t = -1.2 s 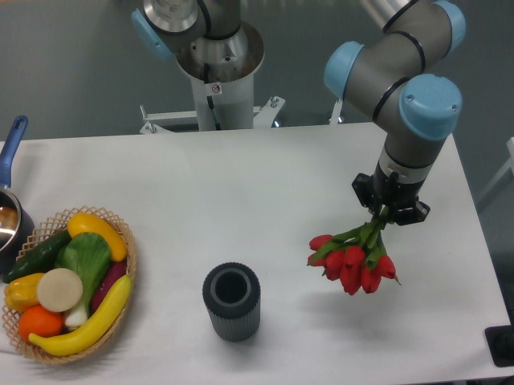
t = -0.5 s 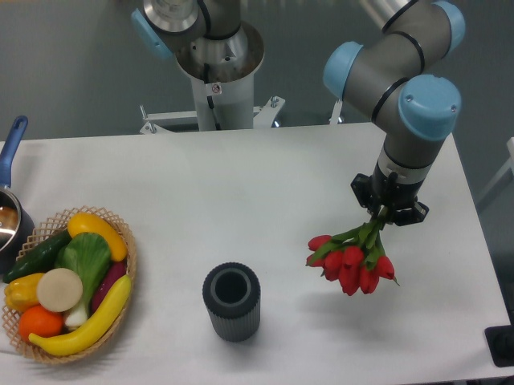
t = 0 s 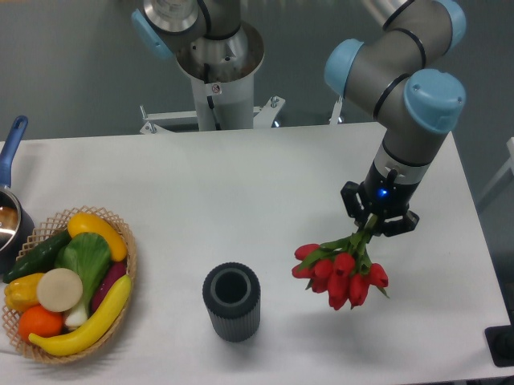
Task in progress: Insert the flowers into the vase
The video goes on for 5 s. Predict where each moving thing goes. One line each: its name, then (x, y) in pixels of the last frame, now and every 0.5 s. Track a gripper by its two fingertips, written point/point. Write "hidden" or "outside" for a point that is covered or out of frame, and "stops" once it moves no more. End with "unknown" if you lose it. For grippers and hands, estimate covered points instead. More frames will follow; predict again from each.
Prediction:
red tulip bouquet: (343, 266) (325, 289) (327, 284) (295, 260) (247, 253) (217, 269) (205, 281) (201, 281) (202, 277) (207, 275) (217, 276)
gripper: (365, 235)/(364, 235) (329, 260)/(328, 260) (328, 282)/(326, 281) (281, 272)/(277, 268) (241, 270)/(237, 266) (218, 290)/(215, 286) (209, 297)/(206, 294) (203, 296)/(201, 293) (211, 292)/(207, 288) (212, 288)/(206, 281) (225, 291)/(209, 272)

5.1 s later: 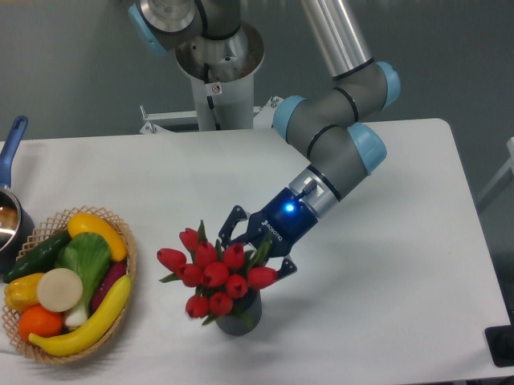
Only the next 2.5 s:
red tulip bouquet: (218, 276) (217, 268) (209, 269) stops
gripper: (229, 291)/(211, 270) (249, 288)/(224, 261) (305, 265)/(264, 232) (368, 240)/(321, 214) (409, 226)/(360, 211) (411, 215)/(365, 202)

